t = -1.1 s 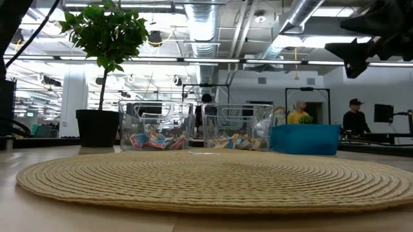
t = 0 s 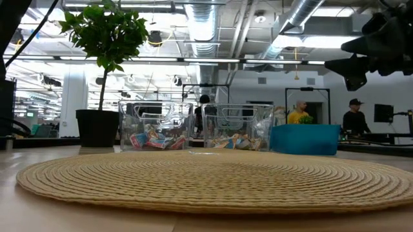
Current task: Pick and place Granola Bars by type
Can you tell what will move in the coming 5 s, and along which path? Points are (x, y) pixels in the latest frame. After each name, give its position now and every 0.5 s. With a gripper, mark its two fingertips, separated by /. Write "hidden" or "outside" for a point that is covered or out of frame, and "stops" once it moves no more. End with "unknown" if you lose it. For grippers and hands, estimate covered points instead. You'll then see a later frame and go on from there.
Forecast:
robot's left gripper: outside (239, 1)/outside (224, 30)/(224, 26) (147, 89)/(143, 85) (82, 88)/(77, 84) (83, 73)/(77, 69) (78, 58)/(71, 53) (82, 41)/(76, 36) stops

